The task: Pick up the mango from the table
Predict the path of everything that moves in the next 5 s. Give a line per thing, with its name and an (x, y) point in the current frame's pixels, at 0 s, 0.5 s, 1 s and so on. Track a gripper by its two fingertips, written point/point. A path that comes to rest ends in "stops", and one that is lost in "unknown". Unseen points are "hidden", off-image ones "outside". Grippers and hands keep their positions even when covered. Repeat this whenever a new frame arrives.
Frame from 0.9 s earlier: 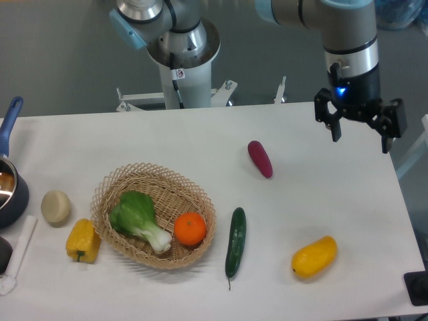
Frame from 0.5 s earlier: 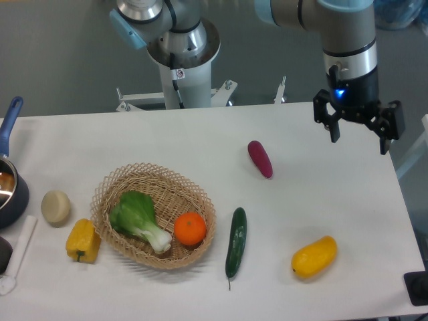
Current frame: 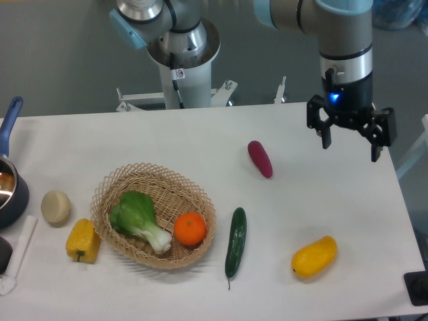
gripper: (372, 159)/(328, 147) (367, 165)/(322, 155) (348, 192)/(305, 180) (348, 209)/(308, 197) (357, 222)/(318, 208) (352, 238)/(317, 219) (345, 250)/(312, 229) (339, 262)/(307, 240) (334, 265)/(303, 243) (327, 264)/(308, 250) (327, 261)/(314, 252)

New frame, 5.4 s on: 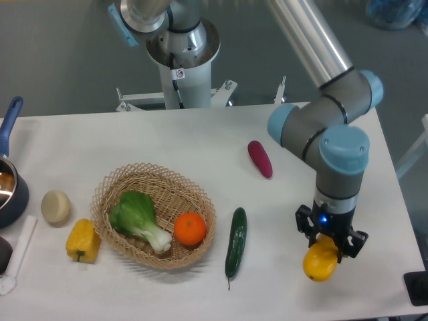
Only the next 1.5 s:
yellow mango: (322, 256) (319, 247) (323, 230) (347, 205)
gripper: (336, 255)/(320, 247) (333, 248)/(314, 242) (332, 228)/(311, 224) (360, 199)/(337, 196)

